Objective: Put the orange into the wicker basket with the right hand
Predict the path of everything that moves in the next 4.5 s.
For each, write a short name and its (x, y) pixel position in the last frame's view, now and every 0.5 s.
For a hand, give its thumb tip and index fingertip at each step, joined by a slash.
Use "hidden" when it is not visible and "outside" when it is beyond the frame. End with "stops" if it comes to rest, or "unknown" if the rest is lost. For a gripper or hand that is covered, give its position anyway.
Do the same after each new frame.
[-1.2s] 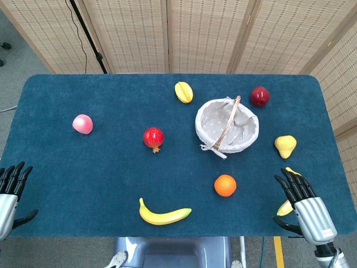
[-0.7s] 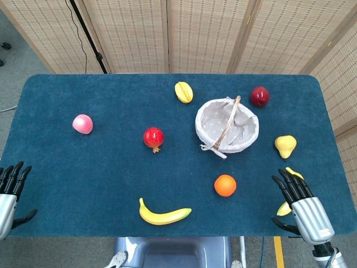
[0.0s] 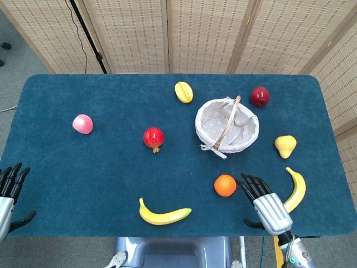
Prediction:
orange: (225, 185) (225, 185) (227, 185) (232, 180) (239, 165) (237, 149) (230, 136) (231, 131) (222, 126) (213, 125)
right robot hand: (244, 220)/(237, 180) (230, 202)/(224, 166) (231, 197)/(227, 166) (235, 192)/(235, 168) (241, 177)/(243, 153) (239, 161)/(242, 137) (233, 148)/(236, 124) (234, 143)/(236, 118) (246, 147)/(245, 116) (262, 164)/(258, 128)

